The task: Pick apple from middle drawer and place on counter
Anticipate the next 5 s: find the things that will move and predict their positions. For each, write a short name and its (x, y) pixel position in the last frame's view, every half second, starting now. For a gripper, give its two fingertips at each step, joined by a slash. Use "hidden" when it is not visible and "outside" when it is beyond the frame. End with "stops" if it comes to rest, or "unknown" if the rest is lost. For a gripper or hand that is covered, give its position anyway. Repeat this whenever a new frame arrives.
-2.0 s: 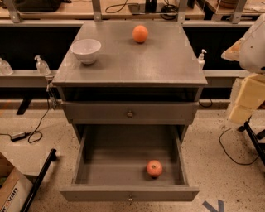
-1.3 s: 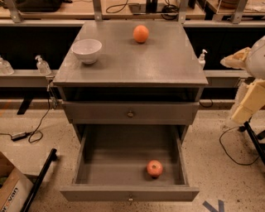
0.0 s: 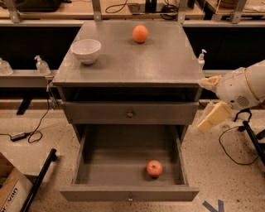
robot gripper: (199, 82)/(197, 130) (193, 91)/(189, 138) (187, 100)/(181, 145) (181, 110)/(174, 153) (179, 115)/(171, 157) (177, 117)/(168, 158) (174, 122)/(162, 161) (173, 126)/(160, 163) (172, 130)/(159, 166) (169, 137)/(155, 172) (168, 143)/(152, 174)

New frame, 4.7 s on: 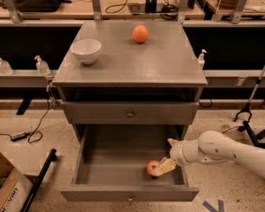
red apple: (154, 169) (154, 169) (154, 169) (154, 169) (154, 169) (154, 169) (154, 169) (157, 165) (162, 155) (167, 144) (169, 133)
robot gripper: (168, 140)/(153, 174) (167, 145)/(152, 175) (167, 150)/(150, 176) (166, 151)/(149, 177) (163, 153)/(144, 178) (160, 155)/(143, 177) (155, 160)/(144, 172) (157, 156)/(147, 169) (160, 144)/(152, 161) (163, 133)/(157, 153) (164, 120)/(159, 142)

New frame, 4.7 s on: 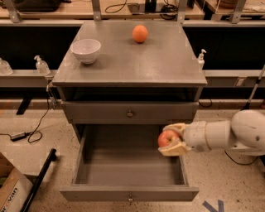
red apple: (169, 141) (169, 129) (169, 117) (165, 96) (161, 73) (158, 54) (156, 49) (154, 49) (153, 54) (153, 55) (154, 56)
robot gripper: (164, 129)/(159, 150) (164, 116)/(158, 138) (164, 104)/(158, 127) (161, 83)/(153, 104) (158, 60)/(150, 81) (155, 42)/(147, 62) (154, 37)/(145, 56) (152, 38)/(142, 55) (152, 43)/(142, 58) (159, 44)/(142, 64) (165, 45)/(142, 70)

